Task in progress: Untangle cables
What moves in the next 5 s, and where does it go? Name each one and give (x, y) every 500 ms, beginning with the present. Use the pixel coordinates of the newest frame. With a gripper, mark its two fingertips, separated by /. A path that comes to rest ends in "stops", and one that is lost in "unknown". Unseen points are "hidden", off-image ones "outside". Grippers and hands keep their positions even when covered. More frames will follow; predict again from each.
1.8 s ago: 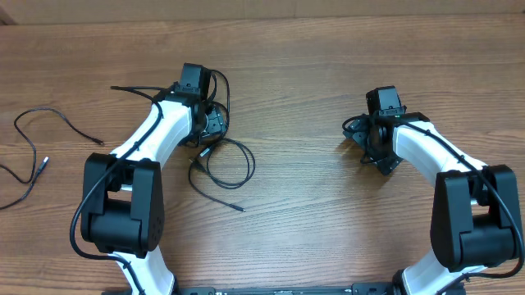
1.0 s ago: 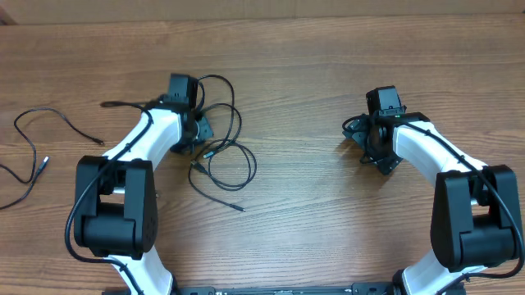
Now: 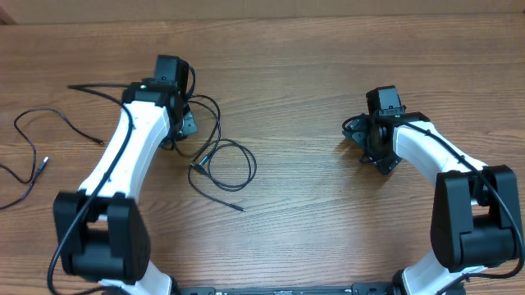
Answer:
long black cable with silver plugs: (190, 136) (189, 138) (192, 120) (173, 111) (154, 102) (109, 68) (90, 90) (88, 108) (84, 112) stops
robot's left gripper: (169, 133)/(172, 132) (151, 146)/(187, 140) (184, 110)/(187, 109) (149, 125)/(185, 123) (173, 126)/(173, 126) (79, 30)/(79, 30) (68, 66)/(68, 66) (45, 94)/(72, 75) (98, 106)/(126, 81) (153, 136)/(187, 117) (186, 162)/(222, 152)

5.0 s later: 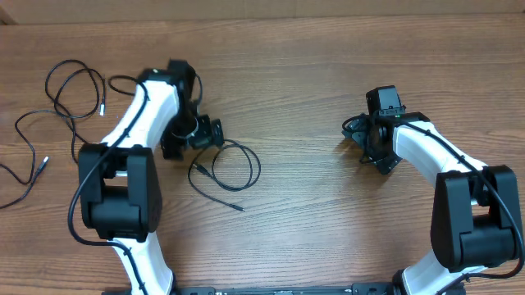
short coiled black USB cable: (226, 172) (228, 173) (229, 173) (228, 174) (227, 176) (227, 176) (233, 175) (245, 174) (248, 149) stops
robot's left gripper: (184, 158)/(220, 147) (208, 177)/(225, 174) (199, 171)/(236, 164) (211, 181)/(223, 178) (198, 184)/(236, 180) (195, 189)/(232, 178) (213, 203)/(238, 185) (236, 199)/(238, 197) (228, 164)/(228, 163) (229, 157)/(240, 157) (218, 155)/(245, 155)

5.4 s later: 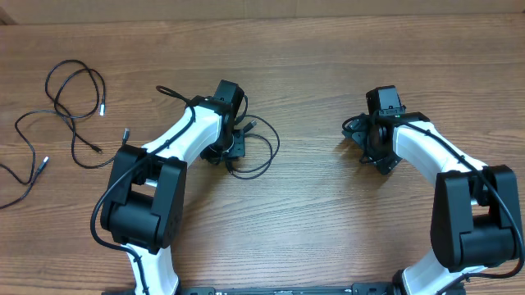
short coiled black USB cable: (251, 147) (252, 148) (249, 146) (253, 144) (246, 124) (198, 71) (134, 65) (113, 115) (111, 124) stops
robot's left gripper: (224, 158)/(232, 157) (229, 144)/(229, 143) (233, 144)/(233, 144) (224, 138)/(251, 141) (236, 137)/(236, 137) (200, 83)/(200, 83) (71, 71)/(71, 71) (88, 124)/(95, 119) (84, 134)/(116, 110) stops

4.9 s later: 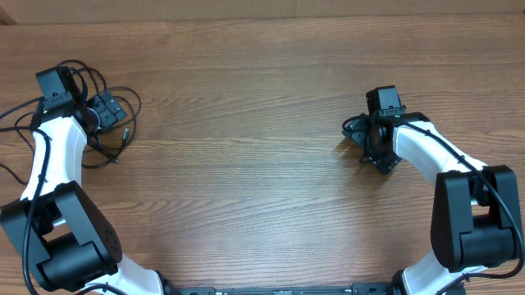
robot's left gripper: (84, 134)/(116, 110) (74, 125)/(107, 101) (38, 110)/(82, 82) (127, 155)/(163, 141) (148, 201)/(184, 191) (137, 173)/(180, 171) stops
robot's right gripper: (351, 139)/(380, 162) (351, 139)/(380, 162) (351, 139)/(380, 162) (350, 139)/(380, 162) (350, 139)/(380, 163) (350, 139)/(379, 163) (350, 139)/(379, 163) (355, 119)/(385, 145) (440, 101)/(460, 124) (412, 167)/(431, 178) (395, 152)/(442, 144)

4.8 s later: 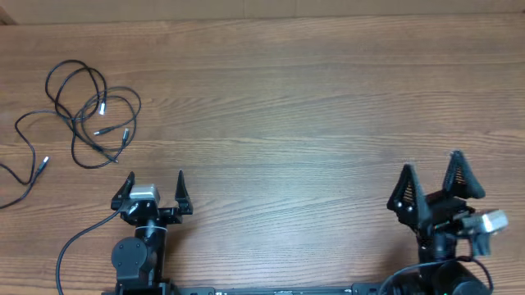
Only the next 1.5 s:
robot's right gripper: (419, 153)/(466, 141) (379, 162)/(423, 159) (385, 161)/(429, 159) (385, 161)/(429, 159)

